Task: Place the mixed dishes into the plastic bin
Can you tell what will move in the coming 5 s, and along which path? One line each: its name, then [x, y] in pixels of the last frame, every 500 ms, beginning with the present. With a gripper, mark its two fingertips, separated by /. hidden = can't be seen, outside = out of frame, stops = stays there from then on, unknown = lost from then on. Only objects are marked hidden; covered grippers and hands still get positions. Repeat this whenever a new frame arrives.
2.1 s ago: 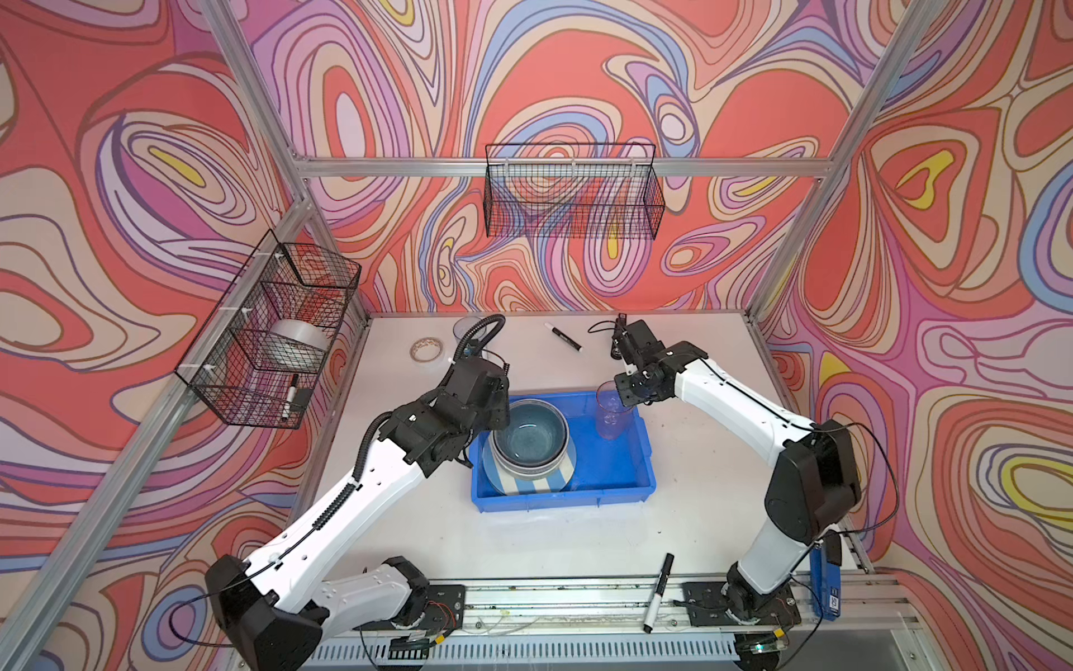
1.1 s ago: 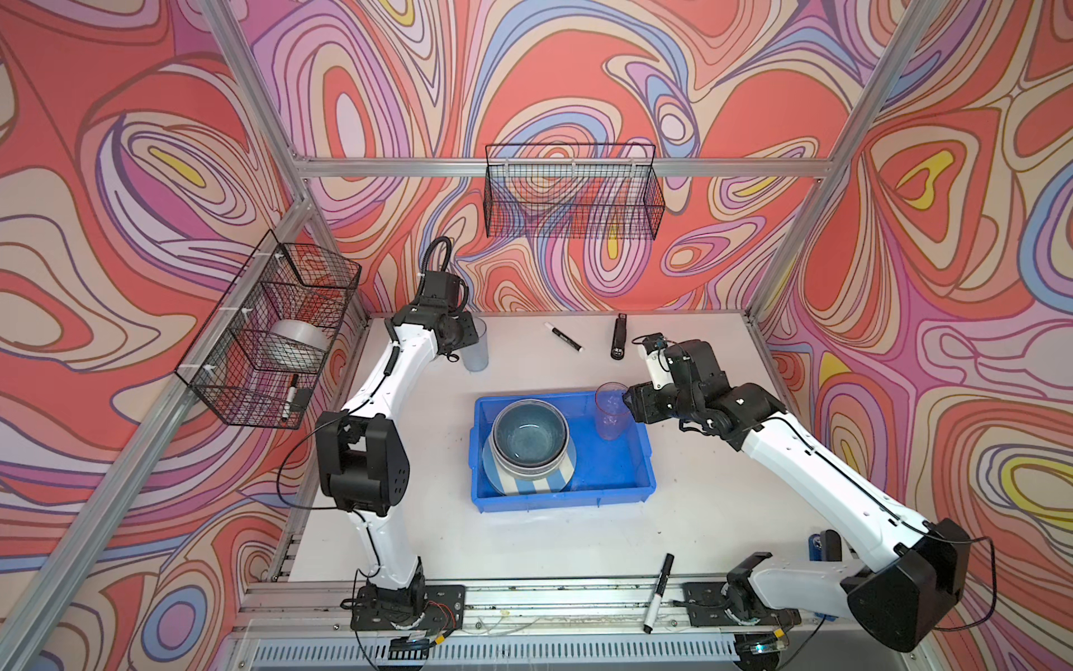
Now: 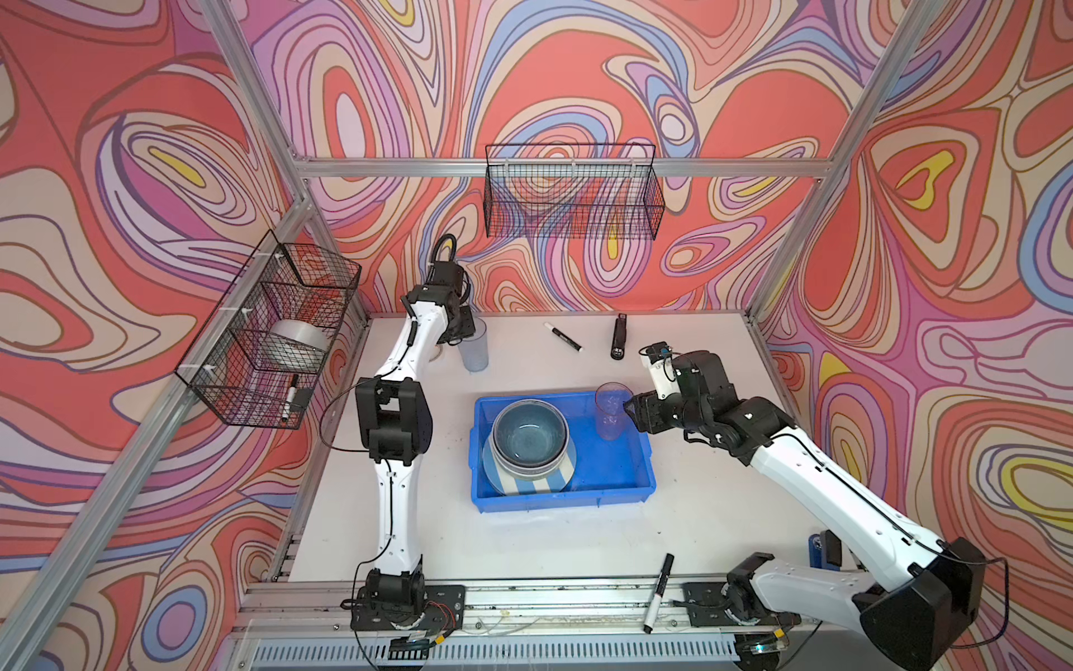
clear bluish plastic cup: [474, 346] [474, 346] [476, 348] [472, 342] [507, 343] [533, 346] hidden hidden hidden hidden [585, 362]
robot's left gripper: [449, 331]/[466, 326] [454, 334]/[460, 333] [456, 336]/[458, 336] [451, 336]/[453, 336] [476, 331]/[478, 331] [528, 337]/[531, 337] [539, 341]/[542, 342] [553, 346]/[555, 347] [559, 346]/[561, 347] [567, 349]/[574, 351] [567, 369]/[579, 373]
robot's right gripper: [625, 406]/[651, 398] [624, 406]/[651, 398] [625, 406]/[651, 398] [623, 404]/[649, 396] [611, 381]/[634, 373] [599, 368]/[620, 361] [581, 361]/[599, 356] [577, 356]/[592, 353] [581, 355]/[590, 354] [586, 359]/[590, 358] [586, 365]/[588, 365]

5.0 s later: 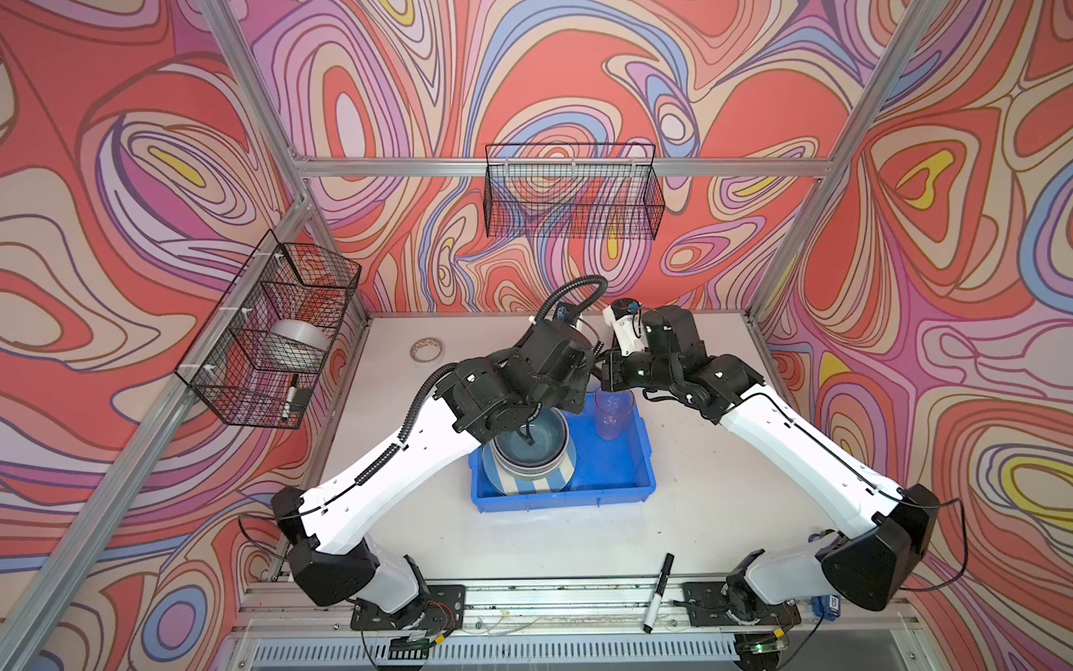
clear bluish plastic cup: [585, 362] [596, 395] [607, 419] [618, 437] [630, 456] stops
robot's left gripper: [567, 369]/[579, 373] [521, 389]/[544, 395] [435, 406]/[468, 406] [429, 410]/[462, 406] [431, 411]/[463, 406] [431, 411]/[463, 406] [429, 408]/[460, 403] [426, 408]/[457, 401] [418, 399]/[464, 391] [406, 394]/[452, 387] [401, 404]/[443, 397]
robot's right gripper: [586, 365]/[588, 365] [609, 385]/[611, 384] [636, 421]/[638, 420] [644, 444]/[646, 443] [649, 456]/[652, 455] [648, 458]/[650, 458] [646, 460]/[652, 458] [643, 459]/[656, 455] [630, 417]/[661, 410] [644, 362]/[689, 360] [676, 371]/[719, 375]

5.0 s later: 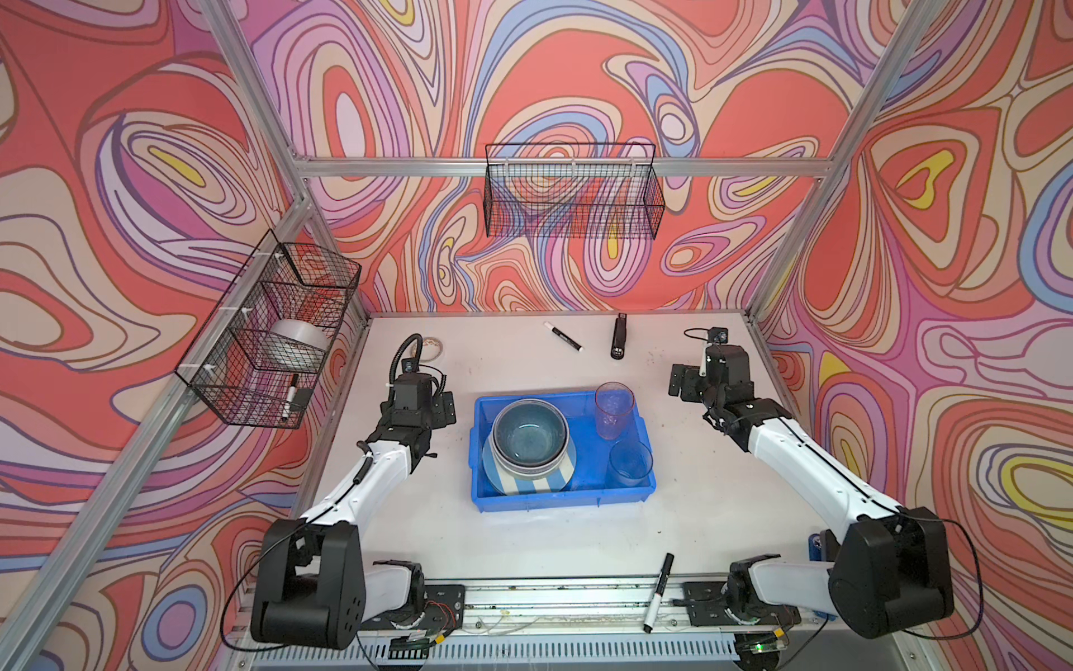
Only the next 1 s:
robot's right gripper: [676, 371]/[719, 375] [690, 391]/[730, 401] [685, 391]/[724, 398]

